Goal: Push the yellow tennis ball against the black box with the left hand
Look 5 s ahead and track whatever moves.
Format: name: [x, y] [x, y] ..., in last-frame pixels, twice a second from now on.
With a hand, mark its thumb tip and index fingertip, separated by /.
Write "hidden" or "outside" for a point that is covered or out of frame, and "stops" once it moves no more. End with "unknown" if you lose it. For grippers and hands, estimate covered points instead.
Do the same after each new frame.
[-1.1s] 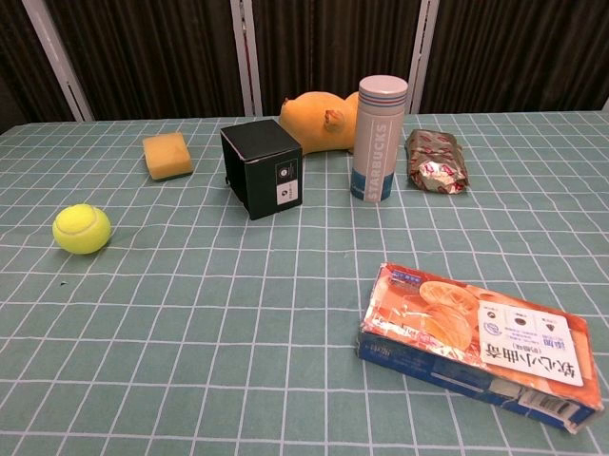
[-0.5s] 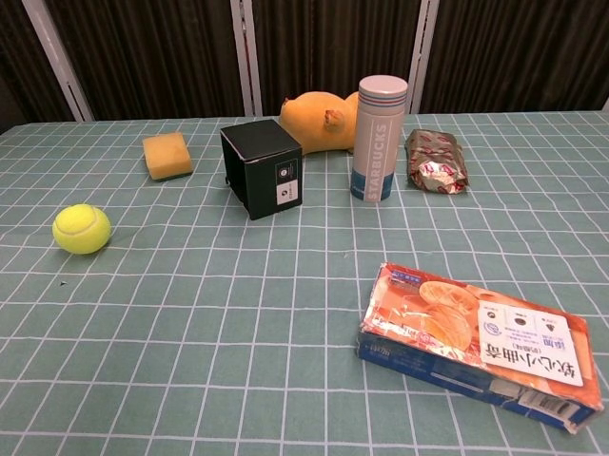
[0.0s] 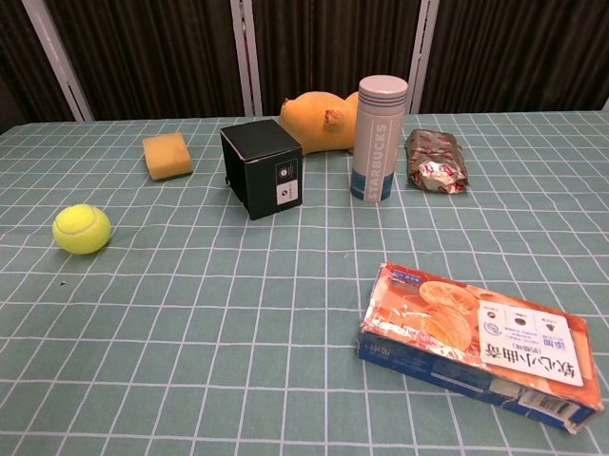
yellow tennis ball: [82, 229] [82, 229] [82, 229] [97, 224] [119, 221] [142, 214] [163, 206] [180, 200] [202, 193] [226, 187] [247, 181]
five-fingered robot hand: outside outside [21, 258]/[31, 253] [42, 260]/[54, 254] [66, 258]/[79, 250] [91, 252]/[104, 244] [112, 244]/[127, 234] [128, 236]/[147, 222] [146, 232]/[169, 211] [165, 233]/[194, 204] [181, 233]/[221, 190]

